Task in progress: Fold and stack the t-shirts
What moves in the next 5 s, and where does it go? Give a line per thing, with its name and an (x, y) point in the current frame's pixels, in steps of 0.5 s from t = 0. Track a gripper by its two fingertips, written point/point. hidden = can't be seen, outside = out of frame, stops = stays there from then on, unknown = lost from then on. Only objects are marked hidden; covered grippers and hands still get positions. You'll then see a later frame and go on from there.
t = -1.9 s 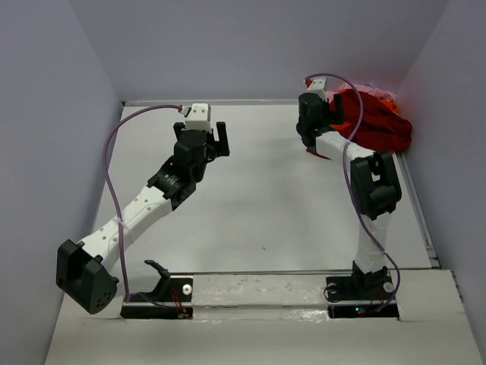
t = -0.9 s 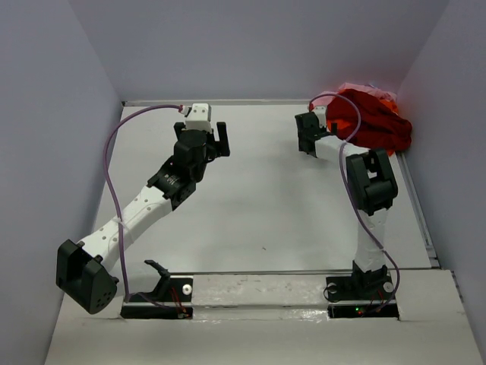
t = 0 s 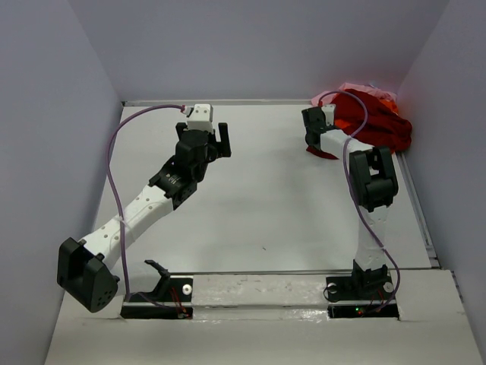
dark red t-shirt: (362, 126) (360, 127) (330, 135) (288, 141) (257, 156) (256, 181) (267, 197) (261, 202) (255, 202) (254, 205) (254, 205)
robot's left gripper: (200, 135)/(226, 136) (200, 135)/(226, 136) (202, 136)/(227, 137) (202, 136)/(227, 137) (199, 136)/(224, 136) (192, 133)/(218, 132) (181, 133)/(208, 130) (162, 130)/(189, 123) (152, 132)/(179, 123) (179, 141)/(203, 136) (180, 158)/(200, 150)
robot's right gripper: (325, 145)/(330, 145) (326, 146)/(326, 146) (287, 118)/(287, 118) (267, 105)/(267, 105) (266, 72)/(266, 72) (284, 82)/(284, 82) (263, 109)/(263, 109) (215, 139)/(215, 139) (194, 152)/(213, 139) (235, 163)/(259, 151) (278, 152)/(305, 148)

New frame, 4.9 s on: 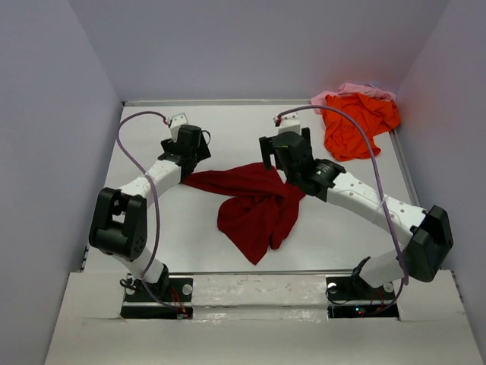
dark red t-shirt: (254, 205) (254, 205) (254, 205) (254, 205) (254, 205) (254, 205) (254, 205) (254, 205) (242, 200) stops
robot's left gripper: (181, 158)/(202, 150) (181, 166)/(200, 156) (175, 178)/(193, 166) (175, 185)/(193, 174) (175, 183)/(186, 175) (175, 182)/(180, 178) (176, 181)/(185, 175) (183, 177)/(183, 177) (169, 130)/(169, 130) (173, 145)/(173, 145) (172, 142)/(172, 142)
robot's right gripper: (269, 152)/(295, 147) (280, 157)/(307, 154) (280, 157)/(306, 154) (279, 161)/(305, 158) (278, 163)/(304, 160) (279, 162)/(304, 159) (280, 161)/(305, 159) (281, 159)/(306, 157) (271, 172)/(294, 168) (256, 163)/(278, 158) (271, 163)/(291, 162)

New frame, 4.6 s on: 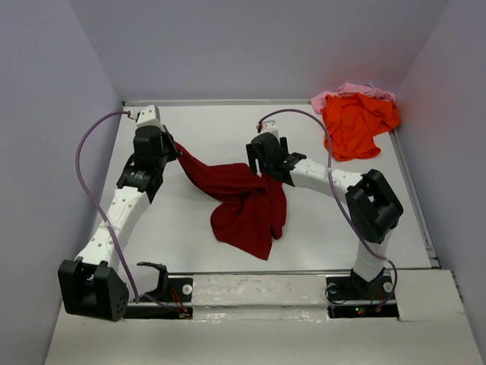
dark red t-shirt: (242, 202) (242, 202) (242, 202) (242, 202) (250, 193) (261, 188) (258, 196) (260, 198) stops
robot's right gripper: (257, 163)/(278, 158) (272, 165)/(292, 164) (272, 171)/(287, 171) (280, 171)/(280, 171) (297, 139)/(297, 139) (329, 139)/(329, 139) (315, 185)/(329, 185) (296, 184)/(317, 183) (306, 185)/(324, 189) (316, 196)/(333, 203) (315, 205)/(327, 210)

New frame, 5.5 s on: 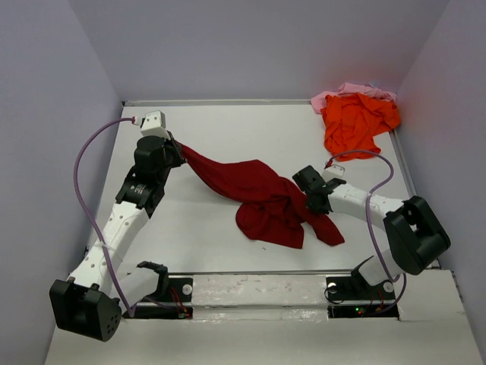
dark red t-shirt: (261, 198) (259, 198) (259, 198) (259, 198) (259, 198) (262, 196) (268, 190) (272, 186) (274, 192) stops
robot's right gripper: (318, 206)/(318, 206) (314, 199)/(314, 199) (305, 193)/(319, 197) (312, 191)/(326, 196) (313, 192)/(326, 197) (319, 195)/(319, 195) (320, 173)/(320, 173) (320, 157)/(320, 157) (307, 167)/(313, 167) (315, 178)/(324, 180) (314, 188)/(322, 191)

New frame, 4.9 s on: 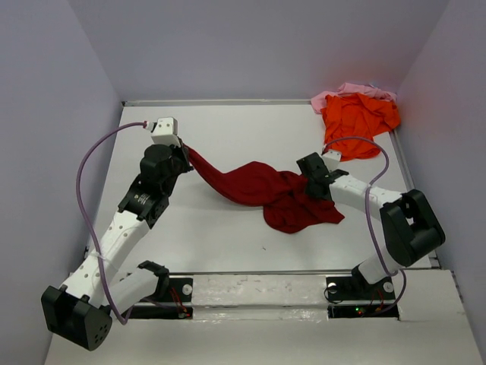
dark red t-shirt: (275, 192) (275, 192) (275, 192) (275, 192) (273, 191) (268, 184) (253, 176) (242, 176) (240, 175) (243, 173) (248, 176)
robot's left gripper: (186, 148)/(186, 148) (186, 148)/(186, 148) (185, 148)/(185, 148) (186, 148)/(186, 148) (186, 149)/(186, 149) (184, 149)/(184, 149) (151, 124)/(151, 124) (102, 121)/(102, 121) (64, 124)/(64, 124) (155, 123)/(155, 123) (137, 124)/(137, 124)
robot's right gripper: (313, 190)/(321, 192) (320, 183)/(329, 186) (324, 188)/(328, 189) (325, 187)/(325, 187) (322, 168)/(322, 168) (307, 163)/(307, 163) (343, 132)/(343, 132) (375, 132)/(375, 132) (408, 133)/(408, 133) (339, 139)/(339, 139) (337, 135)/(337, 135)

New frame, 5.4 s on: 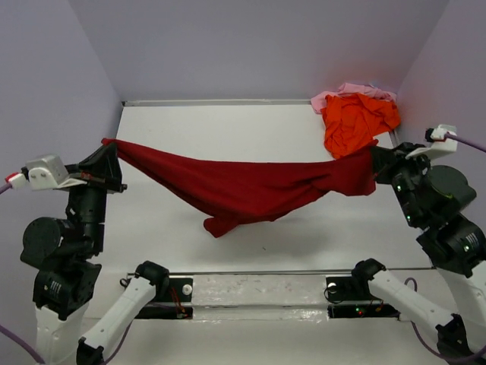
robot's left gripper: (115, 139)/(115, 139) (126, 134)/(126, 134) (169, 125)/(169, 125) (169, 133)/(169, 133) stops
robot's right gripper: (372, 143)/(372, 143) (358, 138)/(358, 138) (318, 127)/(318, 127) (280, 160)/(298, 158) (245, 210)/(258, 203) (218, 224)/(231, 216) (209, 234)/(220, 226) (209, 235)/(221, 227) (213, 230)/(214, 230) (220, 225)/(220, 225) (255, 179)/(255, 179)

